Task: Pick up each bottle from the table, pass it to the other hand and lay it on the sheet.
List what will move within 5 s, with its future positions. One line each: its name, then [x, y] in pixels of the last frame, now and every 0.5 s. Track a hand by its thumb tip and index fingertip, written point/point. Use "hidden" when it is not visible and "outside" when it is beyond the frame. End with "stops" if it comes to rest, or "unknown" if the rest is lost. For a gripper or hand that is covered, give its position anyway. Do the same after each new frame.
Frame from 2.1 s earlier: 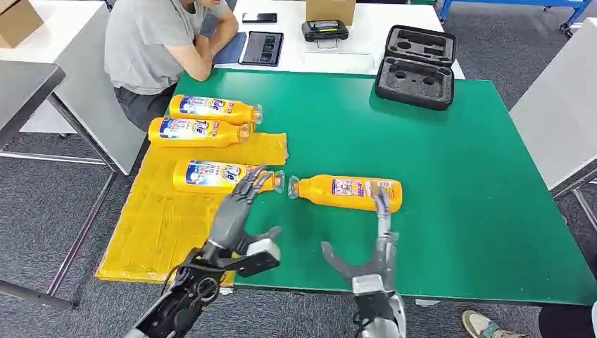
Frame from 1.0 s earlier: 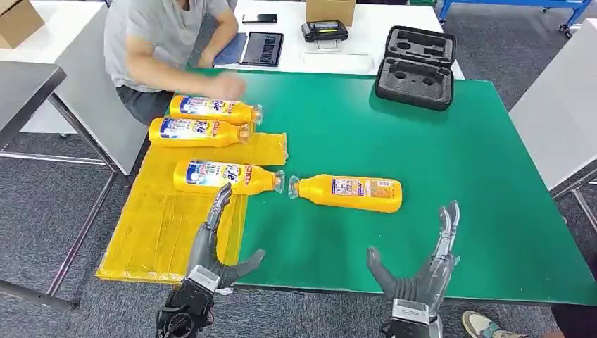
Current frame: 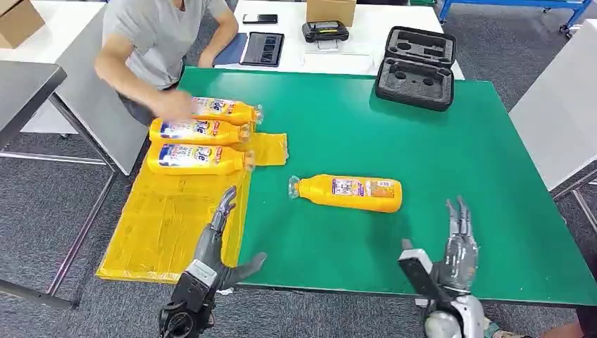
left robot hand: [264, 255]/[234, 188] [270, 251]/[241, 183] [271, 250]/[243, 183] [273, 250]/[245, 184] [274, 248]/[246, 182] [275, 247]/[247, 182] [276, 247]/[248, 182] [276, 247]/[249, 182] [277, 247]/[249, 183] [278, 246]/[250, 181] [279, 243]/[252, 178]
right robot hand: [406, 242]/[451, 201] [413, 231]/[442, 187] [395, 228]/[420, 183] [377, 226]/[398, 179] [371, 212]/[391, 167] [371, 195]/[389, 152] [367, 193]/[383, 156] [364, 197]/[378, 161] [362, 204]/[374, 168] [361, 208]/[371, 172] [363, 210]/[366, 176]
human hand: [194, 101]/[190, 116] [187, 33]/[192, 35] [190, 35]/[195, 38] [193, 37]/[198, 40] stops

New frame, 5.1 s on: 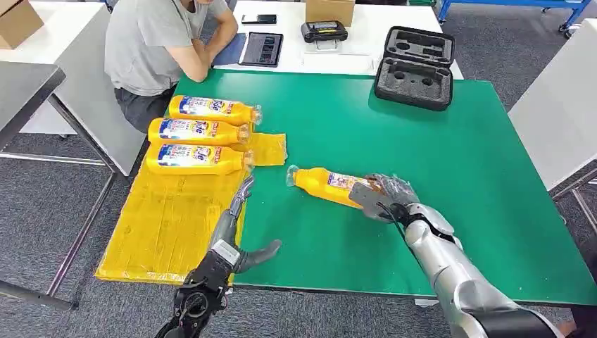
orange detergent bottle: [342, 189] [333, 186] [331, 184] [328, 183] [318, 186] [302, 192] [286, 197] [279, 200] [278, 199] [277, 199] [263, 193]
left robot hand: [279, 243]/[252, 177] [279, 243]/[251, 178] [273, 235]/[245, 176] [267, 228]/[238, 174] [268, 225]/[239, 175] [274, 226]/[244, 178] [280, 227]/[250, 181] [282, 224]/[252, 181] [281, 220]/[252, 180] [281, 216]/[252, 179] [269, 213]/[244, 174]
right robot hand: [363, 210]/[366, 176] [354, 211]/[361, 176] [345, 218]/[356, 182] [336, 224]/[351, 188] [326, 230]/[340, 192] [315, 234]/[327, 195] [304, 239]/[313, 198] [298, 241]/[306, 199] [295, 240]/[304, 199] [292, 240]/[302, 200] [299, 243]/[319, 195]

